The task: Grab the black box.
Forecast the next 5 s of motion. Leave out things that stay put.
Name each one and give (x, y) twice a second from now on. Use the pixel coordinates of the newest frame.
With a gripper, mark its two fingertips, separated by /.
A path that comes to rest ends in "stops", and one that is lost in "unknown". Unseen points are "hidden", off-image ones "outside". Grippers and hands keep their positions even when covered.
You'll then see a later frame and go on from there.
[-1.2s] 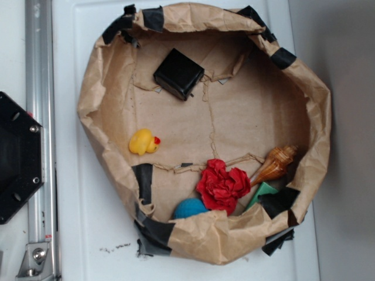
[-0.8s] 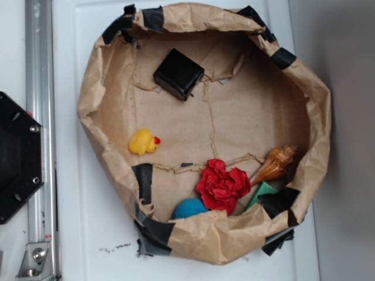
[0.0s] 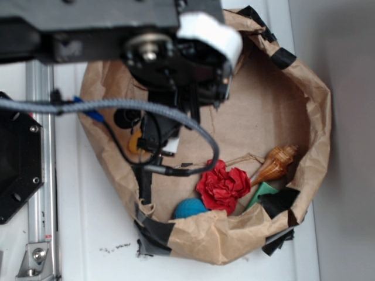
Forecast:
black box: hidden hidden hidden (179, 74) (179, 75) (180, 77) (180, 77) (187, 74) (192, 72) (190, 78) (192, 88)
robot gripper: (166, 130)/(182, 69) (158, 121)/(182, 74) (151, 105)/(180, 61) (145, 88)/(177, 48) (149, 87)/(182, 48) (157, 90)/(189, 51) (162, 92)/(194, 53) (172, 90)/(201, 54) (179, 88)/(206, 54) (178, 100)/(200, 57) (182, 118)/(193, 61)

